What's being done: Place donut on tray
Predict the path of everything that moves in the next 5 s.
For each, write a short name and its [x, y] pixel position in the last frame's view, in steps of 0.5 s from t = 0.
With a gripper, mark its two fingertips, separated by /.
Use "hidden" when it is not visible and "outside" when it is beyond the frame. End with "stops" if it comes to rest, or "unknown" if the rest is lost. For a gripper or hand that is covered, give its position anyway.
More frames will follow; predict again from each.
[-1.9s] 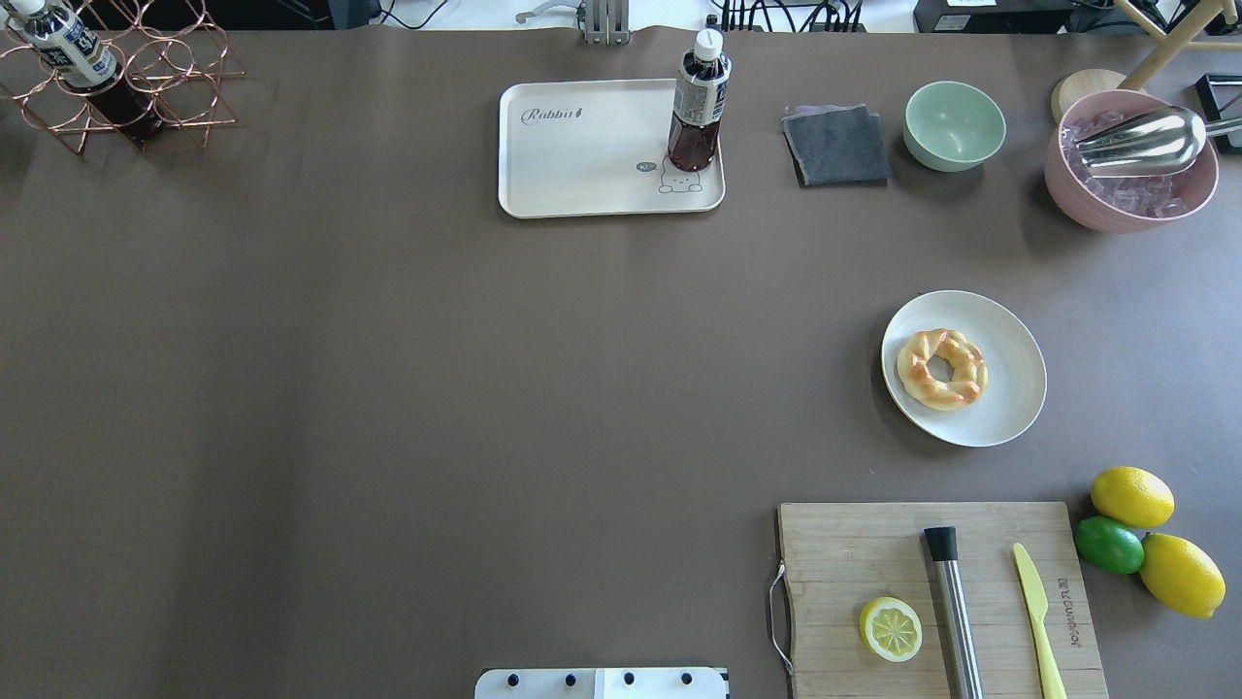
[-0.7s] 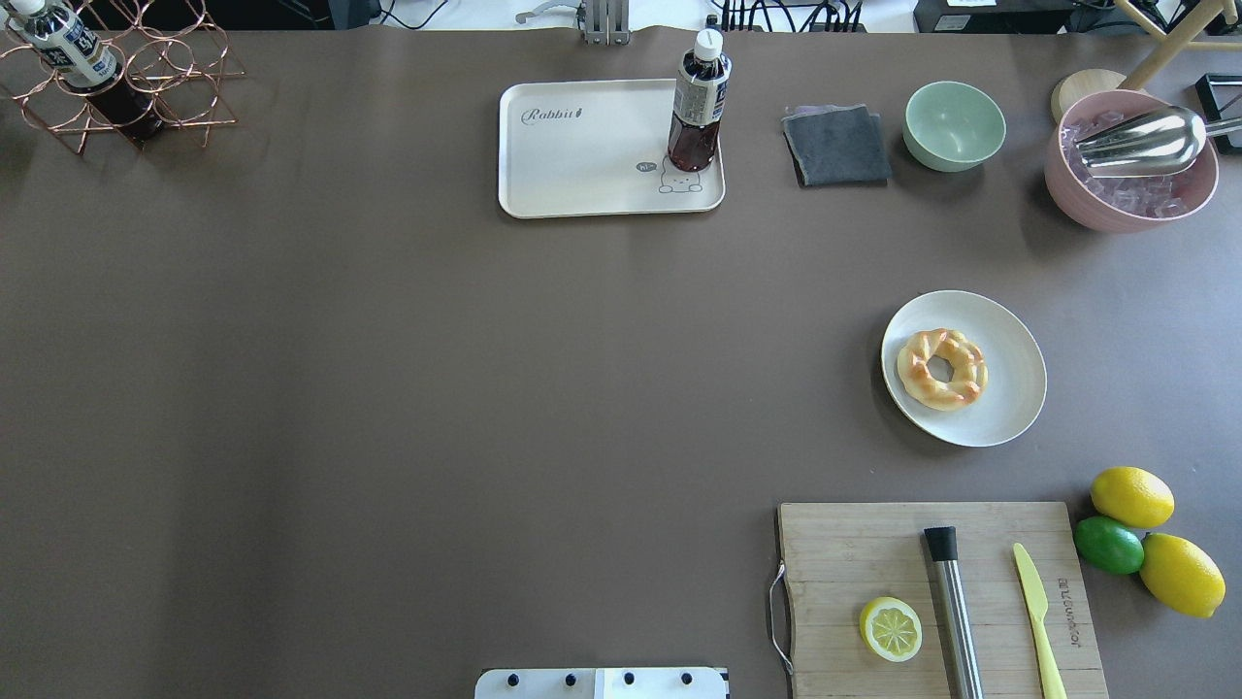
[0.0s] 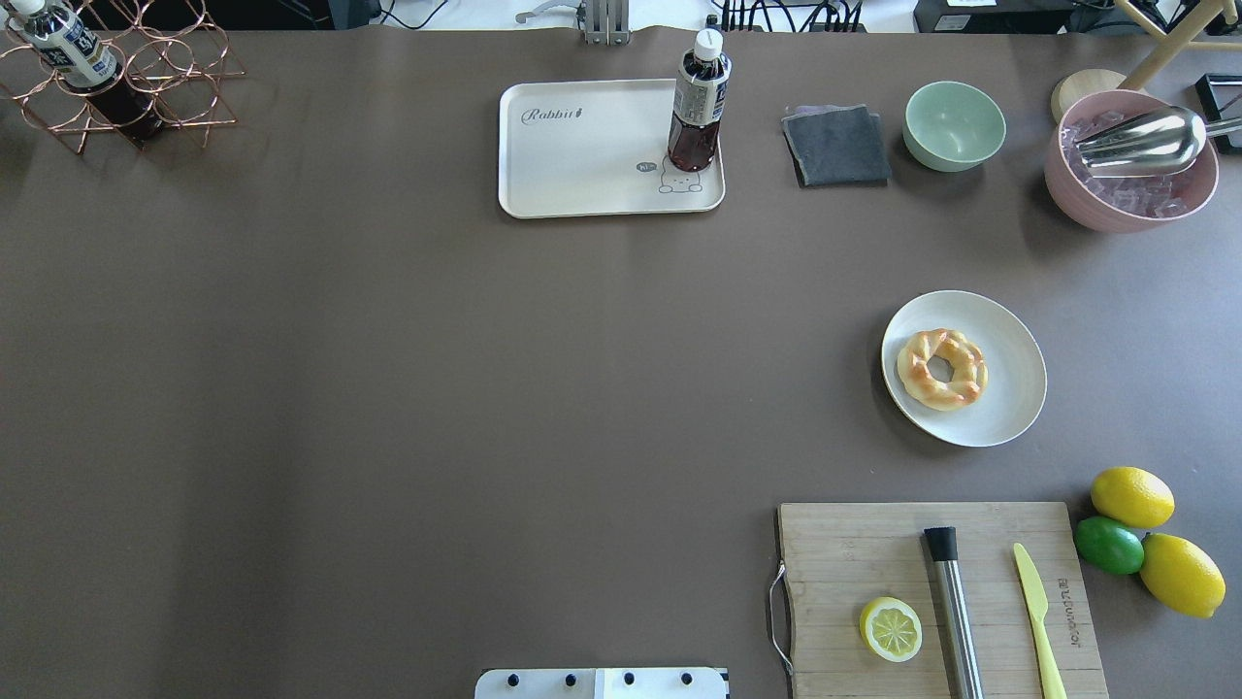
round white plate: [965, 369] [965, 369] [965, 369] [965, 369] [965, 369] [965, 369] [967, 369] [967, 367] [878, 326] [792, 299] [706, 311]
golden twisted donut: [941, 369] [941, 369] [941, 369] [941, 369] [941, 369] [941, 369] [944, 369] [946, 367] [857, 328] [771, 300] [688, 309]
robot's left gripper: outside outside outside outside outside outside outside outside outside outside [93, 297]/[167, 271]
robot's right gripper: outside outside [1240, 293]/outside [1138, 303]/[1203, 307] [1077, 328]/[1124, 329] [1022, 355]/[1064, 352] [1002, 361]/[1037, 357] [1008, 357]/[1011, 357] [949, 328]/[951, 328] [869, 297]/[872, 298] [772, 314]/[775, 315]

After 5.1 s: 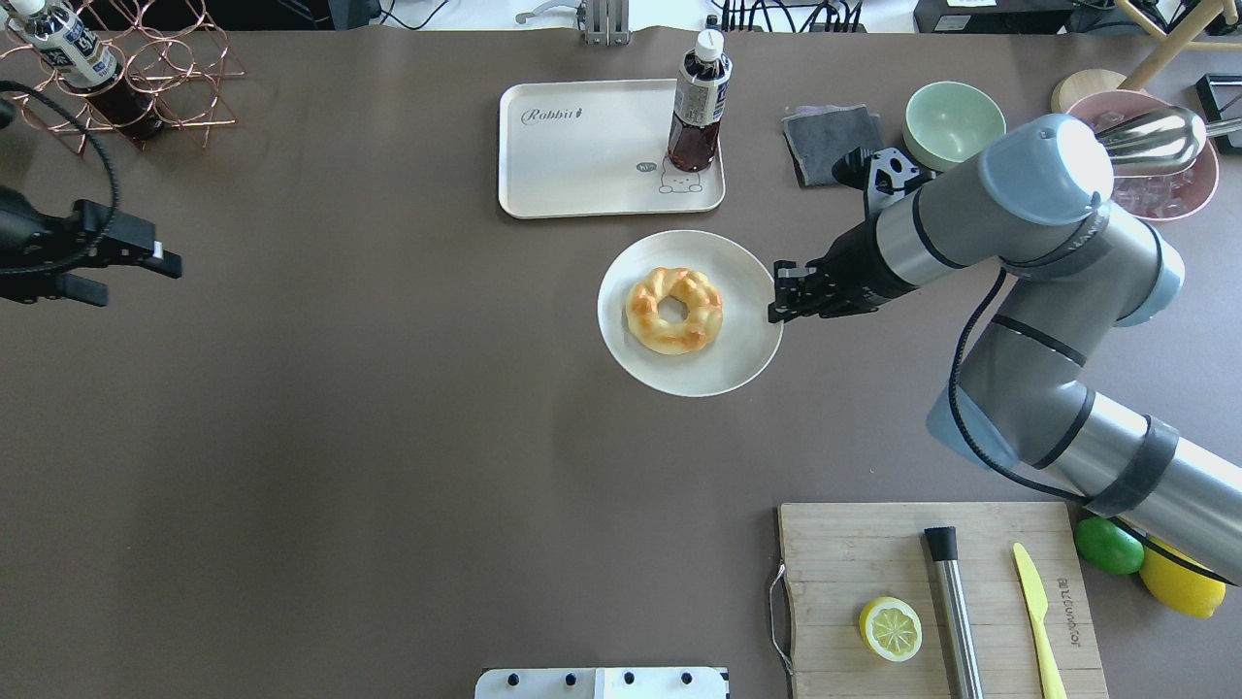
round white plate: [691, 313] [575, 336] [523, 348] [518, 353] [520, 351] [531, 344] [540, 339] [578, 313] [568, 220] [562, 163] [564, 140]
golden twisted donut: [673, 311] [562, 331] [514, 342] [508, 346] [508, 346] [519, 338] [528, 332] [562, 307] [555, 218] [552, 162] [554, 140]
robot's left gripper: [140, 306]/[213, 277] [319, 360]/[390, 327] [386, 383]/[451, 353] [396, 383]/[446, 360] [401, 381]/[439, 363] [426, 373]/[428, 372] [460, 367]/[462, 366] [478, 307]/[480, 306] [480, 220]/[481, 219] [481, 183]/[482, 182] [494, 168]/[496, 167]
robot's right gripper: [752, 320]/[754, 320] [663, 340]/[666, 341] [608, 354]/[611, 354] [603, 359]/[606, 359] [605, 359]/[608, 359] [610, 356]/[614, 356] [627, 345]/[654, 351] [661, 321]/[736, 338] [739, 326]/[812, 335] [847, 322]/[916, 318] [938, 324]/[1005, 311]

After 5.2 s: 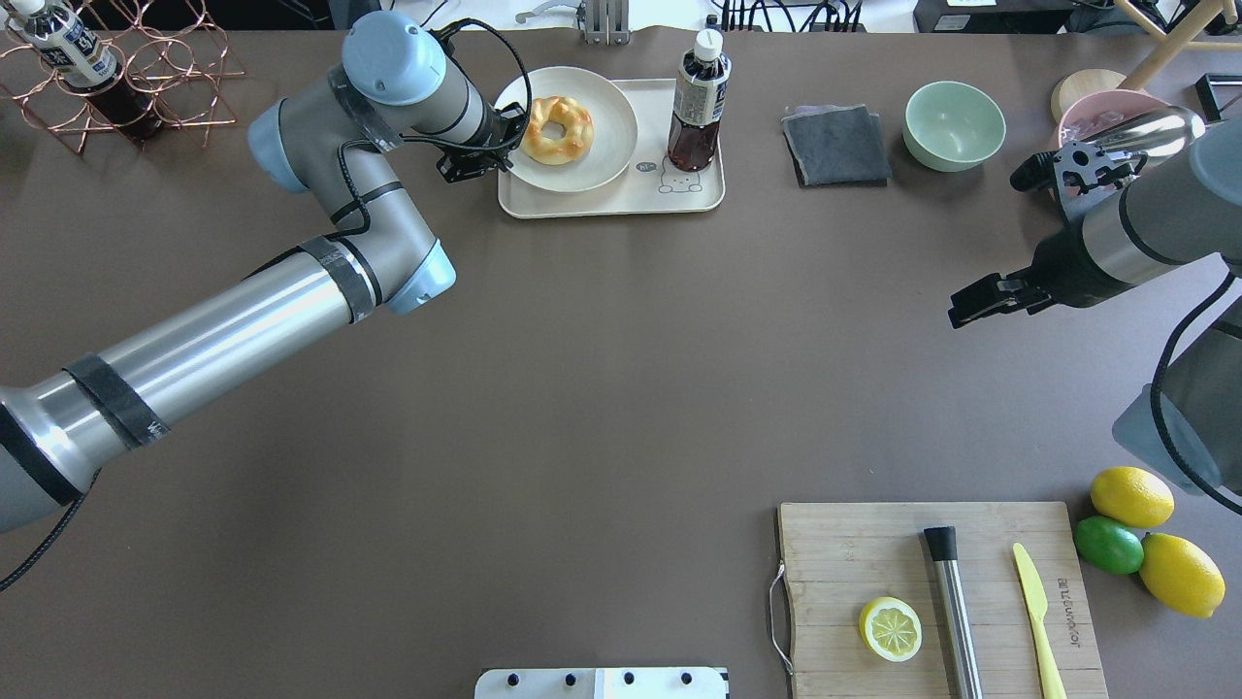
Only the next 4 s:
robot's left gripper: [501, 168]/[503, 166] [480, 188]/[519, 161] [340, 219]/[412, 195] [111, 223]/[205, 219] outside outside outside outside outside
robot's right gripper: [947, 324]/[1014, 311] [970, 325]/[1036, 310] [1039, 325]/[1104, 306] [1134, 301]/[1202, 284] [1205, 293]/outside [1234, 300]/outside [1229, 295]/outside stops

